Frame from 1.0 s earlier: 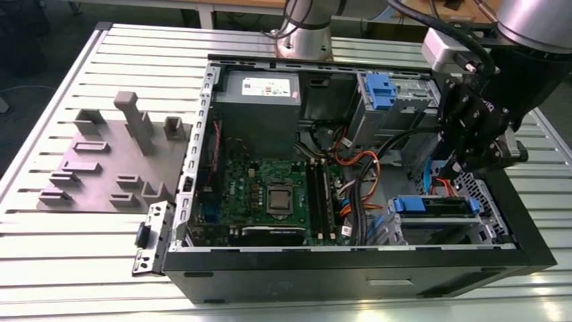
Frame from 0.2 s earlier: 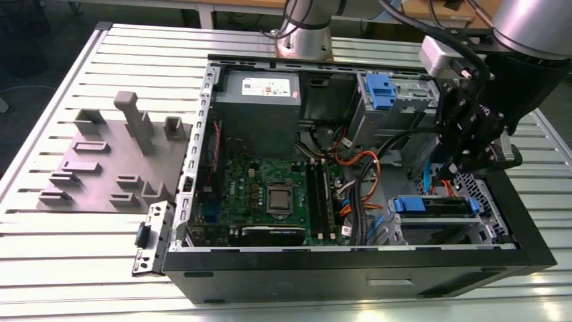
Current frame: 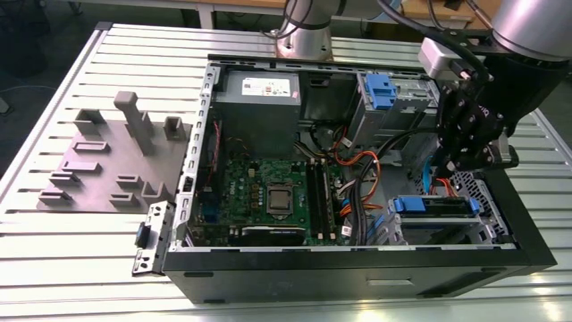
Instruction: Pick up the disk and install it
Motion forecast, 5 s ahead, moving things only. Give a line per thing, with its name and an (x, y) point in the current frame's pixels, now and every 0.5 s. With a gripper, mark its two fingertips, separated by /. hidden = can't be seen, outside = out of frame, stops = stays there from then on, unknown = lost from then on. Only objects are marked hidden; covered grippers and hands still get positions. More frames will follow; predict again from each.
gripper: (438, 163)/(445, 177) (440, 168)/(442, 172) (440, 171)/(441, 174) (440, 176)/(442, 180) (440, 177)/(442, 181) (440, 177)/(442, 181) (440, 179)/(442, 183) (441, 183)/(443, 186) (442, 185)/(443, 189) (443, 189)/(444, 193) (443, 191)/(444, 196)

